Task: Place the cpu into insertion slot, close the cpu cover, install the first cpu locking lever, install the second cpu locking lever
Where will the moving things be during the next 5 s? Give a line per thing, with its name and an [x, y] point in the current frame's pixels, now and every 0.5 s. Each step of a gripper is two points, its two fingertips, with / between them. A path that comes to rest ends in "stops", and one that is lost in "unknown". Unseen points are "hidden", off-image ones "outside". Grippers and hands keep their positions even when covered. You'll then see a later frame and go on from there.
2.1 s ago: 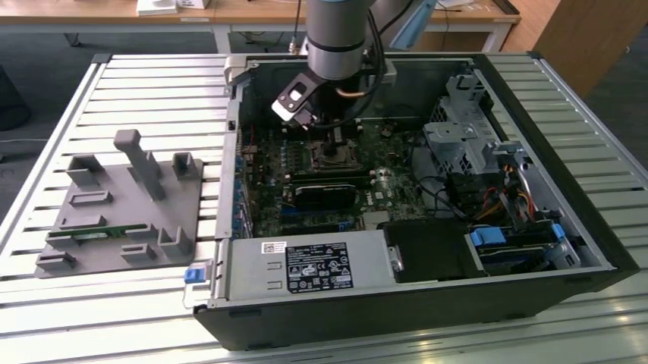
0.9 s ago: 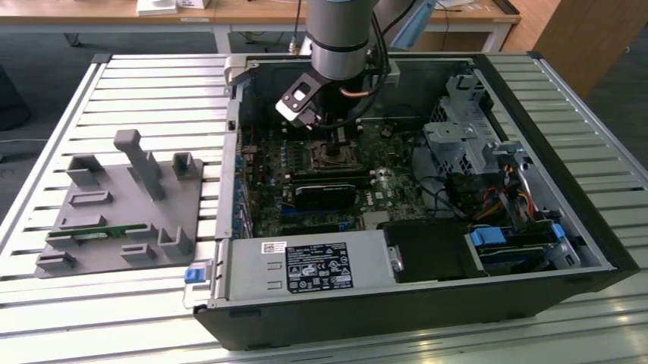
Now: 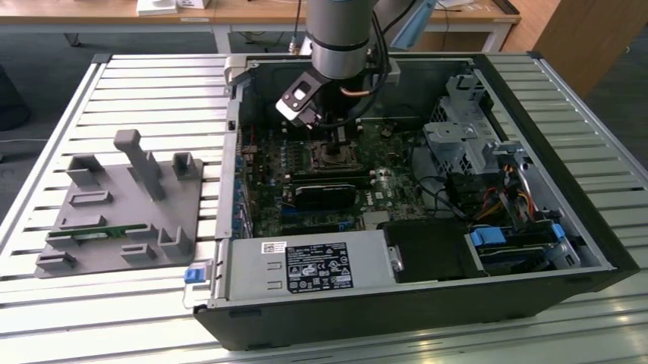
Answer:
gripper: [333, 162]/[333, 162] [333, 161]/[333, 160] [334, 158]/[334, 157] [334, 153]/[334, 153] [335, 148]/[334, 148] [335, 143]/[335, 143] stops

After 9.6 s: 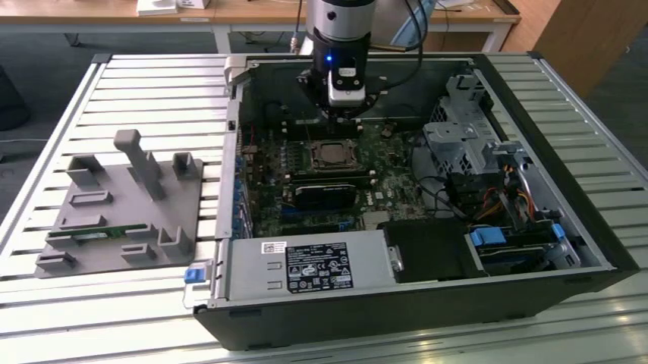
gripper: [334, 138]/[333, 138] [333, 138]/[333, 138] [333, 138]/[333, 138] [333, 138]/[332, 138] [332, 138]/[332, 138] [332, 138]/[332, 138] [332, 138]/[331, 138] [332, 138]/[331, 138] [330, 138]/[330, 138] [321, 139]/[321, 139] [314, 139]/[313, 139]

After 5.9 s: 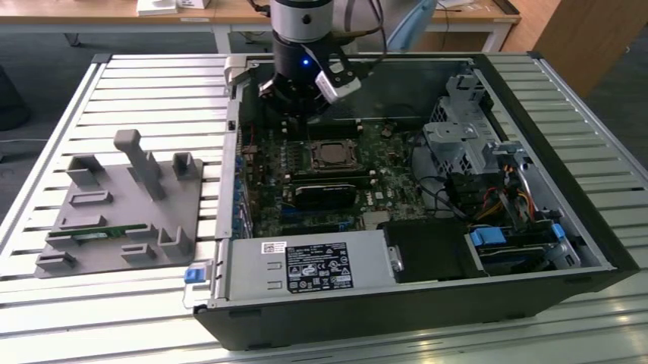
metal cpu locking lever: [308, 132] [308, 132] [308, 132] [308, 132] [308, 132] [308, 132] [308, 132] [308, 132] [309, 131] [320, 132] [327, 133]
gripper: [302, 140]/[301, 140] [300, 140]/[300, 140] [300, 138]/[299, 138] [299, 137]/[299, 137] [299, 136]/[298, 136] [298, 133]/[298, 133] [298, 131]/[298, 131] [298, 130]/[298, 130] [302, 130]/[302, 130] [314, 129]/[313, 129] [322, 130]/[322, 130]

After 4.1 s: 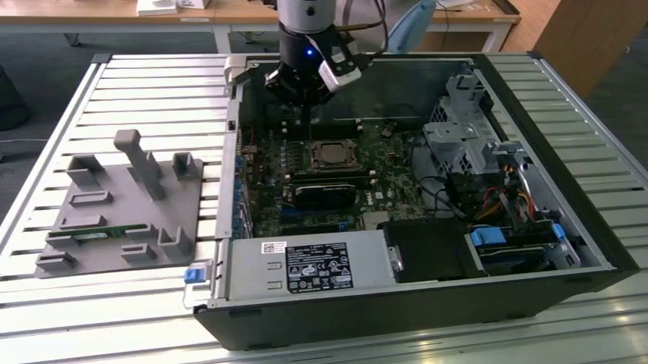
metal cpu locking lever: [310, 130] [322, 133] stops
gripper: [304, 129]/[304, 130] [316, 129]/[316, 129] [322, 130]/[322, 130] [322, 130]/[322, 130] [325, 131]/[325, 131] [327, 131]/[327, 131] stops

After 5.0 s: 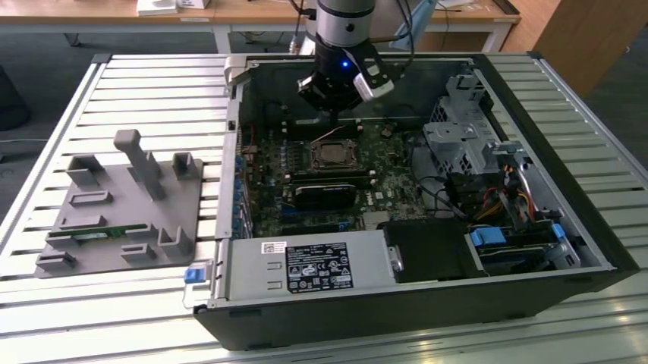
gripper: [332, 131]/[331, 131] [332, 132]/[331, 132] [331, 132]/[331, 132] [331, 134]/[331, 134] [333, 135]/[333, 135] [335, 135]/[335, 135] [336, 137]/[336, 137] [337, 140]/[337, 140] stops

